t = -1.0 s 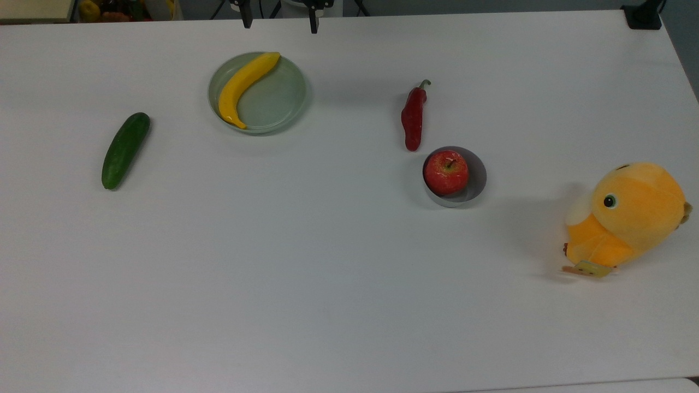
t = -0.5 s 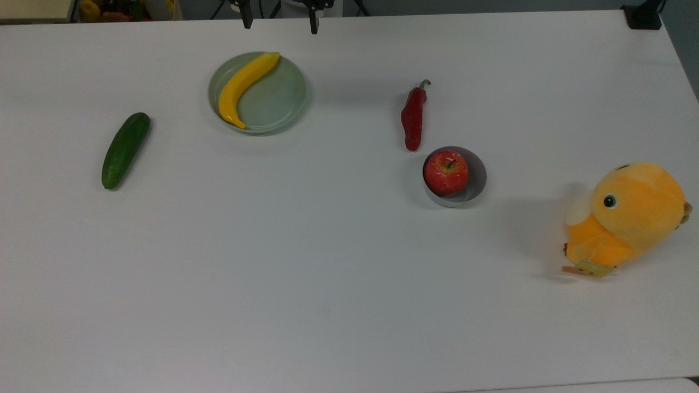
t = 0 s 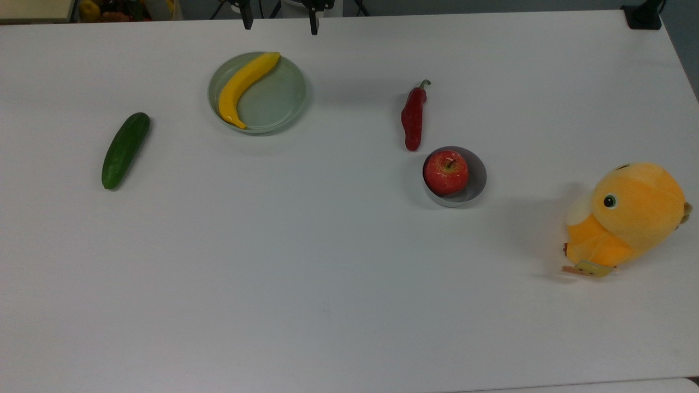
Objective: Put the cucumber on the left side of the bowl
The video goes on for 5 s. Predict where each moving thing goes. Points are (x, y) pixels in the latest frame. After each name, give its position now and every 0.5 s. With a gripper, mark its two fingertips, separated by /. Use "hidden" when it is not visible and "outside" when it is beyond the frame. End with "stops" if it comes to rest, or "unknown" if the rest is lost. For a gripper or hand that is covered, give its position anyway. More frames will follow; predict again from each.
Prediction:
black robot gripper: (248, 28)/(315, 34) (263, 34)/(328, 39) (277, 44)/(341, 47) (252, 52)/(314, 56) (181, 65)/(241, 71) (127, 90)/(183, 101) (110, 112)/(159, 126) (99, 128)/(145, 143) (104, 137)/(135, 148) (105, 139)/(131, 148) (108, 130)/(135, 141)

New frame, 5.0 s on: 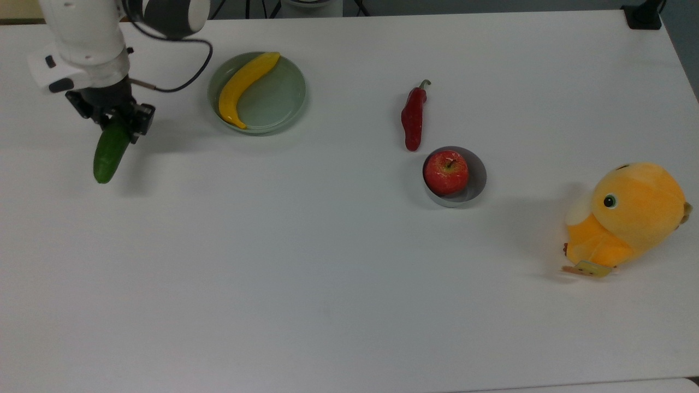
green cucumber: (114, 142) (198, 121) (344, 122) (448, 143) (507, 159) (515, 173) (505, 188) (539, 199) (536, 198) (507, 187) (519, 193)
black robot gripper: (105, 131)/(132, 142) (185, 109)/(216, 116) (328, 116)/(359, 117) (429, 139)/(461, 136) (487, 158)/(519, 153) (496, 171)/(526, 167) (486, 175)/(524, 171) (475, 176)/(526, 172) (457, 163)/(517, 160) (412, 115)/(475, 119) (337, 51)/(401, 64)

